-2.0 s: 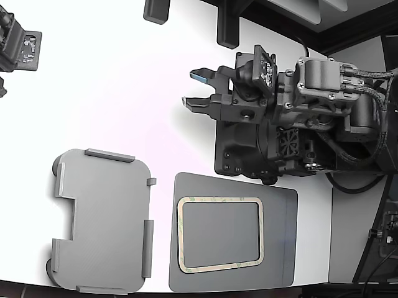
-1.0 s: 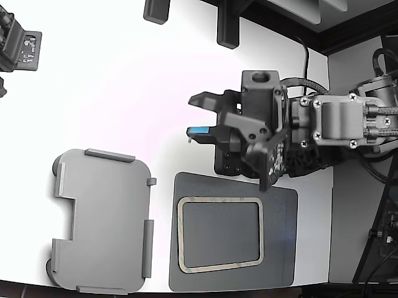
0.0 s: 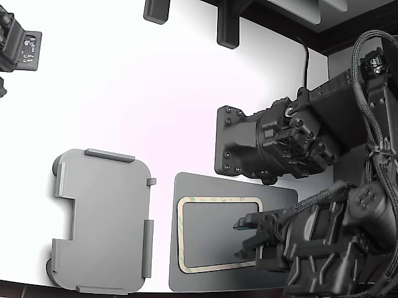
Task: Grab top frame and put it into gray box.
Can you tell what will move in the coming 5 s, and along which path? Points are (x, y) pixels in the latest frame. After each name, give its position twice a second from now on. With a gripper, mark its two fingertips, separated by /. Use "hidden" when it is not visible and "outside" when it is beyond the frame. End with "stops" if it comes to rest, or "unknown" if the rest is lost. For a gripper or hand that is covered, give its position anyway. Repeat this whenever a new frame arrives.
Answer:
tan rectangular frame: (221, 233) (221, 233) (221, 233) (221, 233) (221, 233) (221, 233) (221, 233) (229, 231) (236, 261) (185, 286) (130, 248)
right gripper: (234, 255)/(234, 227) (244, 269)/(241, 245) (241, 277)/(240, 255) (241, 278)/(242, 258) (239, 275)/(240, 257) (238, 273)/(238, 259) (237, 271)/(238, 259) (243, 271)/(244, 264) (236, 297)/(238, 292) (175, 234)/(172, 243) (155, 209)/(155, 215)

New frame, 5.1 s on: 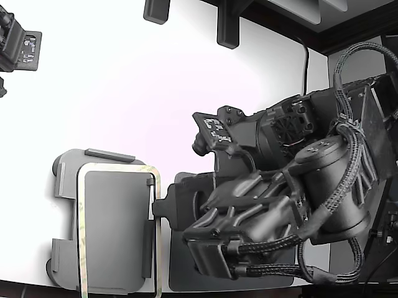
tan rectangular frame: (119, 238) (114, 230) (110, 225) (109, 226) (106, 224) stops
right gripper: (153, 206)/(154, 211) (149, 203)/(150, 208) (146, 201)/(148, 206) (144, 202)/(145, 207) (142, 200)/(143, 205) stops

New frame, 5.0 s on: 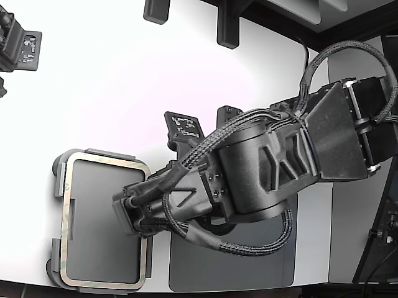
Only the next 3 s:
right gripper: (141, 198)/(142, 203) (140, 199)/(142, 204) (139, 198)/(142, 204) (134, 194)/(146, 204) (127, 142)/(117, 152) (155, 74)/(140, 97) (180, 63)/(172, 93)

